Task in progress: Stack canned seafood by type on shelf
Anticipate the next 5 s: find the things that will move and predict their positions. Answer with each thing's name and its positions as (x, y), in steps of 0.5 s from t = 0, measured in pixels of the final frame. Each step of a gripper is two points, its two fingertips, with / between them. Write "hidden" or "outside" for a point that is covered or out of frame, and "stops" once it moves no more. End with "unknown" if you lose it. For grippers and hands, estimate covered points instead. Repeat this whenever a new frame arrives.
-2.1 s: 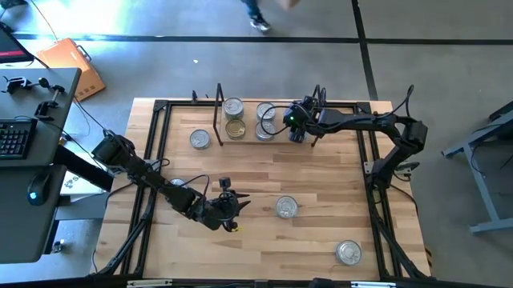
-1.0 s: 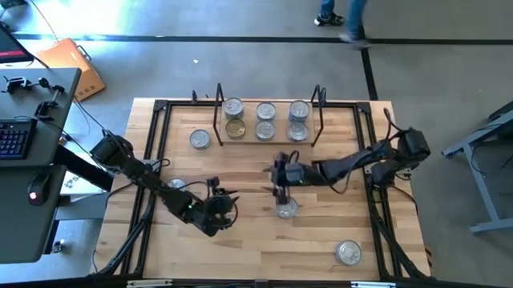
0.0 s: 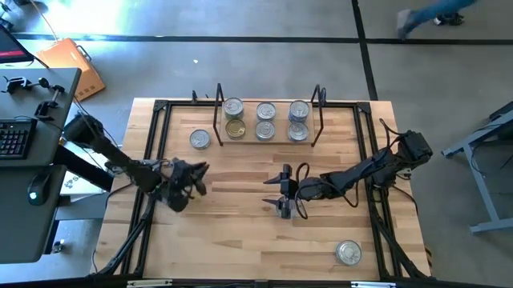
teal-labelled can: (200, 139) (201, 139) (202, 140) (205, 144) (214, 166) (228, 184) (241, 189) (249, 193) (247, 192) (243, 190) (242, 189)
robot's left gripper: (207, 163)/(209, 166) (204, 148)/(209, 154) (200, 144)/(204, 148) (206, 152)/(206, 152) (218, 176)/(218, 176) (231, 194)/(231, 194) (250, 199)/(250, 199) (252, 197)/(252, 197) (253, 197)/(253, 197) (249, 200)/(249, 200) (241, 195)/(241, 201)
robot's right gripper: (262, 199)/(263, 184) (262, 199)/(263, 184) (262, 199)/(263, 184) (262, 199)/(263, 184) (264, 206)/(263, 191) (267, 210)/(264, 194) (266, 203)/(263, 189) (261, 203)/(257, 190) (252, 201)/(249, 189) (252, 194)/(251, 190) (256, 193)/(255, 188)

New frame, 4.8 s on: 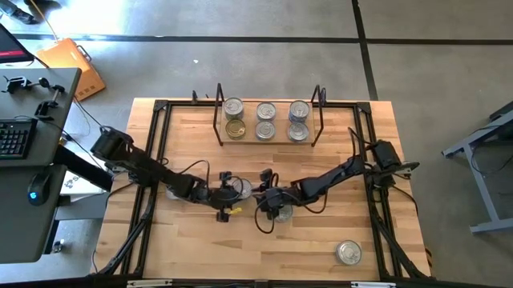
teal-labelled can: (241, 189) (244, 189) (246, 191) (248, 192) (252, 189) (260, 166) (265, 121) (265, 112) (266, 110) stops
robot's left gripper: (241, 195)/(241, 199) (242, 199)/(242, 199) (247, 200)/(247, 200) (250, 196)/(250, 196) (250, 197)/(250, 198) (233, 182)/(233, 182) (236, 189)/(236, 189) stops
robot's right gripper: (253, 195)/(252, 191) (261, 202)/(260, 198) (261, 207)/(257, 195) (251, 202)/(248, 190) (251, 199)/(250, 193) (260, 177)/(260, 170) (263, 126)/(264, 119) (264, 112)/(265, 106) (266, 111)/(267, 104) (264, 115)/(265, 106) (267, 117)/(269, 105)

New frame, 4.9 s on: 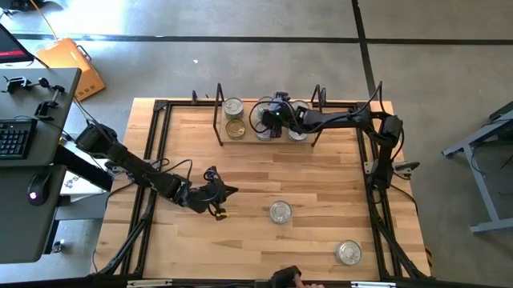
dark blue-labelled can: (348, 253) (348, 253) (348, 253) (348, 253) (348, 253) (339, 244) (328, 233) (317, 222) (313, 217) (309, 212) (304, 206)
robot's left gripper: (238, 190)/(238, 190) (238, 190)/(238, 190) (238, 190)/(238, 190) (238, 190)/(238, 190) (238, 187)/(238, 188) (241, 181)/(241, 182) (242, 185)/(242, 185) (260, 205)/(260, 205) (282, 218)/(281, 222) (298, 214)/(295, 220) (300, 206)/(297, 211)
robot's right gripper: (266, 116)/(268, 105) (267, 119)/(269, 107) (273, 177)/(272, 163) (306, 233)/(304, 218) (340, 275)/(340, 259) (341, 263)/(342, 255) (340, 245)/(340, 245) (317, 233)/(317, 233) (311, 222)/(311, 222) (306, 219)/(306, 219) (302, 212)/(302, 212)

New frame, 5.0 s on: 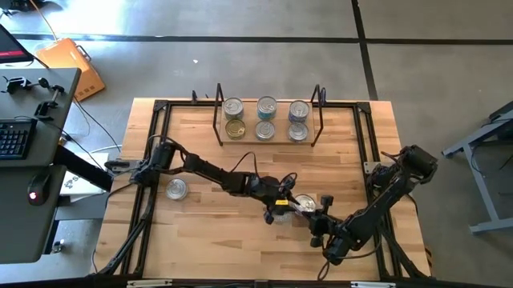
dark blue-labelled can: (304, 206) (302, 202) (304, 202) (305, 200) (308, 199) (309, 199) (305, 194) (305, 194) (303, 195) (297, 196) (295, 188)
robot's left gripper: (300, 206)/(297, 211) (297, 203)/(294, 207) (296, 202)/(295, 202) (300, 204)/(298, 207) (300, 201)/(297, 206) (303, 203)/(301, 208) (305, 200)/(301, 206) (300, 199)/(295, 205) (296, 195)/(295, 197) (292, 196)/(288, 202) (295, 197)/(292, 202)
robot's right gripper: (302, 212)/(302, 212) (300, 207)/(300, 207) (300, 208)/(300, 208) (299, 208)/(299, 208) (311, 212)/(311, 211) (312, 211)/(311, 205) (304, 204)/(304, 204) (304, 206)/(304, 206) (309, 220)/(309, 220) (314, 222)/(314, 222) (314, 222)/(314, 222)

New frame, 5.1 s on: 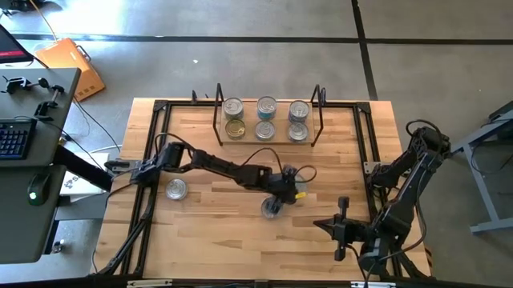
dark blue-labelled can: (296, 186) (294, 178) (295, 183) (296, 189) (298, 195) (299, 195) (299, 182) (296, 145) (298, 132) stops
robot's left gripper: (294, 190)/(292, 195) (295, 184)/(292, 187) (292, 189)/(291, 189) (293, 196)/(293, 196) (298, 201)/(298, 201) (298, 198)/(298, 199) (278, 179)/(278, 181) (258, 200)/(258, 202) (233, 190)/(233, 192) stops
robot's right gripper: (314, 222)/(314, 222) (314, 222)/(314, 222) (314, 218)/(315, 214) (308, 213)/(310, 200) (304, 208)/(305, 196) (305, 204)/(305, 199) (303, 190)/(305, 184) (299, 147)/(299, 142) (301, 135)/(301, 129) (302, 138)/(302, 129) (305, 139)/(305, 128)

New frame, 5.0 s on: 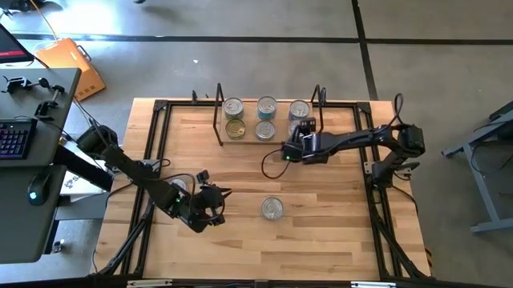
teal-labelled can: (273, 208) (273, 208) (273, 208) (272, 206) (272, 203) (272, 201) (272, 199) (274, 199) (274, 200) (272, 190) (265, 162)
robot's left gripper: (231, 190)/(232, 191) (232, 190)/(232, 191) (251, 205)/(251, 206) (266, 198)/(266, 200) (266, 204)/(264, 210) (264, 207)/(263, 210) (270, 209)/(270, 209) (275, 206)/(275, 206) (276, 205)/(276, 206) (260, 183)/(260, 187) (240, 191)/(240, 194)
robot's right gripper: (305, 139)/(305, 128) (287, 170)/(287, 158) (286, 232)/(282, 219) (279, 220)/(276, 211) (275, 210)/(273, 202) (273, 213)/(272, 204) (282, 217)/(280, 207) (279, 210)/(276, 199) (278, 207)/(277, 201) (276, 204)/(276, 198) (268, 167)/(269, 162)

